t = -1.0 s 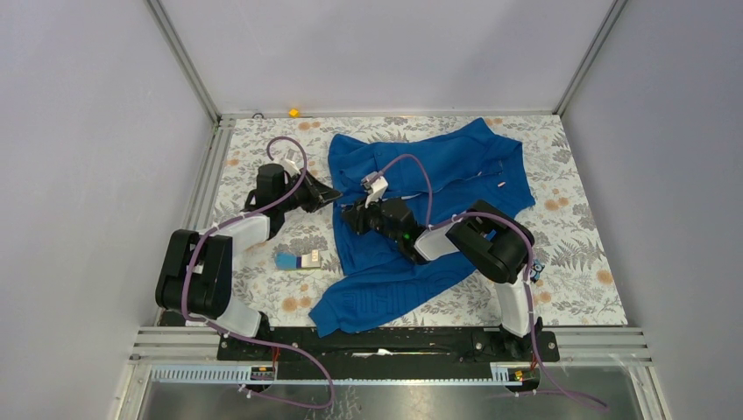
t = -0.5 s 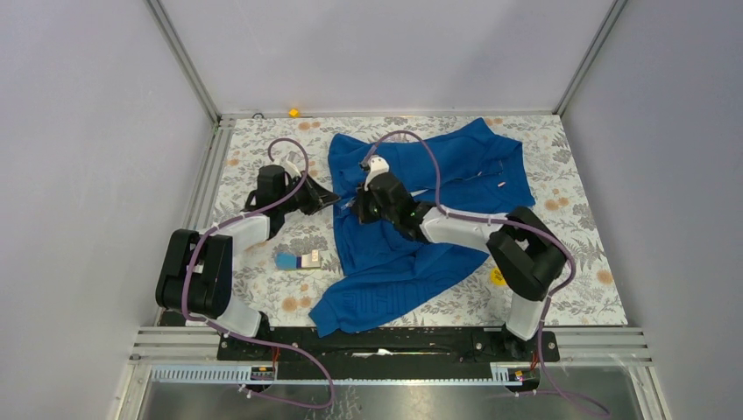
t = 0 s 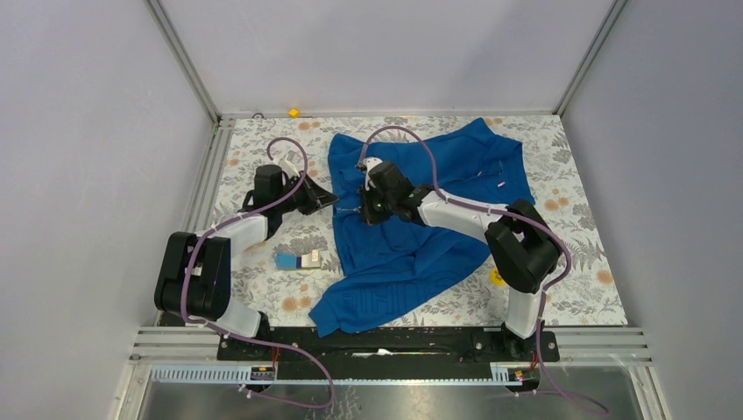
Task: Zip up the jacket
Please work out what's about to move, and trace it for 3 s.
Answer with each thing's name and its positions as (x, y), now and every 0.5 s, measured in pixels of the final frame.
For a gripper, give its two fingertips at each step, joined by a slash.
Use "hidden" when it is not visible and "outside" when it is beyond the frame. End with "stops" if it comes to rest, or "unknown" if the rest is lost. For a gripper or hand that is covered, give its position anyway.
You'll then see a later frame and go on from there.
small zipper slider: (362, 209) (438, 205) (503, 175) stops
robot's left gripper: (336, 197)/(337, 197) (321, 195)/(322, 195) (317, 198)/(317, 197) (323, 197)/(323, 197) (300, 186)/(326, 177) (280, 129)/(311, 143) (212, 125)/(250, 174)
robot's right gripper: (363, 218)/(363, 218) (444, 209)/(444, 209) (519, 177)/(519, 177) (518, 181)/(522, 180) (506, 165)/(539, 174) (539, 172)/(577, 176) (628, 210)/(672, 216)

